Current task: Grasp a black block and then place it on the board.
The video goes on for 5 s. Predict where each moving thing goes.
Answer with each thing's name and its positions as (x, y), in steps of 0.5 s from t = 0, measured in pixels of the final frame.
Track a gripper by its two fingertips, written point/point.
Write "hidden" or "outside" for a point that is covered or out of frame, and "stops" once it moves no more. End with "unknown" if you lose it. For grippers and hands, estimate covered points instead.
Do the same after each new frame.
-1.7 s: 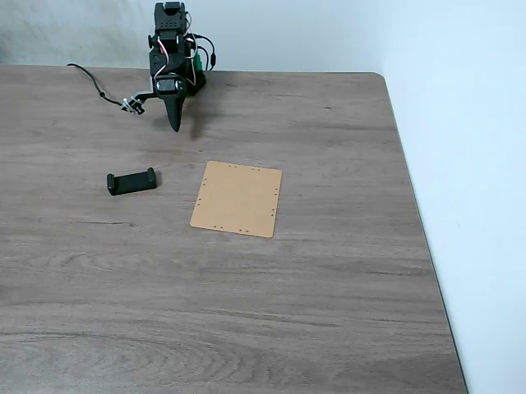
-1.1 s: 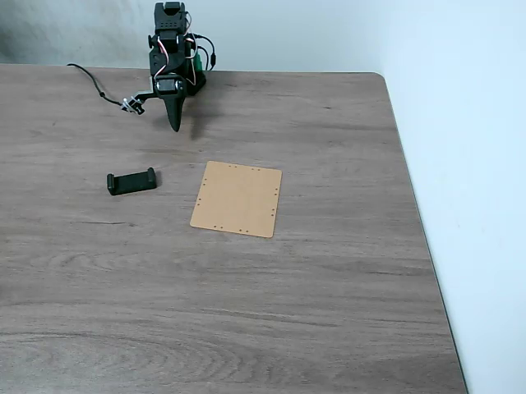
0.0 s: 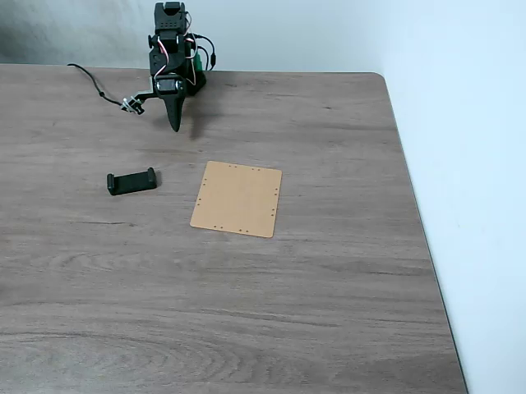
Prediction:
black block with raised ends: (132, 182) (132, 182) (132, 182) (132, 182) (132, 182) (132, 182) (132, 182) (132, 182) (126, 181) (136, 181) (172, 184)
gripper: (176, 133)/(176, 133) (175, 131)/(175, 131) (165, 131)/(167, 131) (148, 146)/(162, 149) (137, 165)/(155, 167) (144, 170)/(162, 171) (145, 175)/(162, 175) (142, 181)/(156, 181) (143, 181)/(143, 181) (146, 177)/(146, 177) (190, 175)/(190, 175)

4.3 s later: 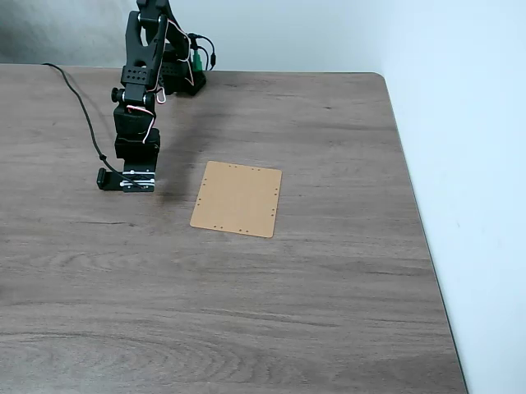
black block with raised ends: (122, 181) (157, 183) (193, 185) (228, 187) stops
gripper: (142, 181)/(142, 181) (163, 175)/(163, 175) (230, 179)/(230, 179) (248, 186)/(248, 186) (251, 190)/(263, 189) (247, 192)/(263, 190) (229, 190)/(239, 188) (187, 162)/(187, 162) (169, 137)/(169, 137) (170, 131)/(170, 131) (175, 133)/(175, 133)

